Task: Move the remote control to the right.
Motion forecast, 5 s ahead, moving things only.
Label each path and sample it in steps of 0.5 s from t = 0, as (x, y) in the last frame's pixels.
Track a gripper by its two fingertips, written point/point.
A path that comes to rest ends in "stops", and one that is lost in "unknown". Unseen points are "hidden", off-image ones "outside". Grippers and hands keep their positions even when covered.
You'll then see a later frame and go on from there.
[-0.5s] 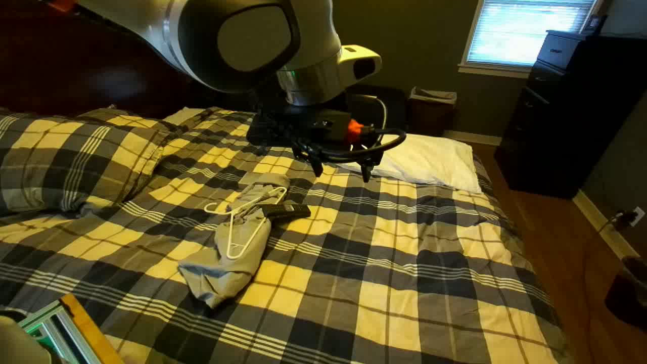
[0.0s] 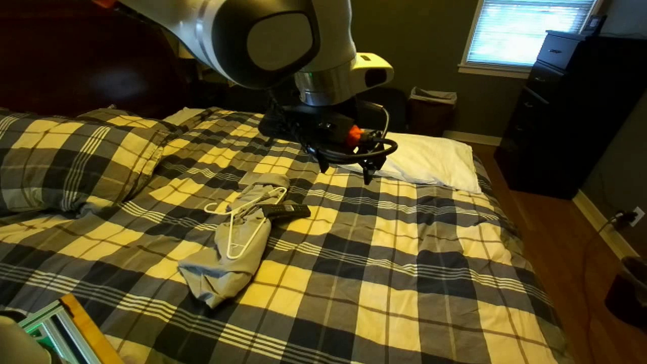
gripper: (368, 182)/(327, 172) (357, 180)/(331, 163) (331, 174)/(309, 159) (320, 179)/(303, 161) (286, 199)/(275, 179) (282, 207)/(275, 190) (290, 225)/(281, 209) (295, 221)/(287, 206) (294, 214)/(285, 199) (288, 220)/(282, 209) (291, 221)/(286, 213)

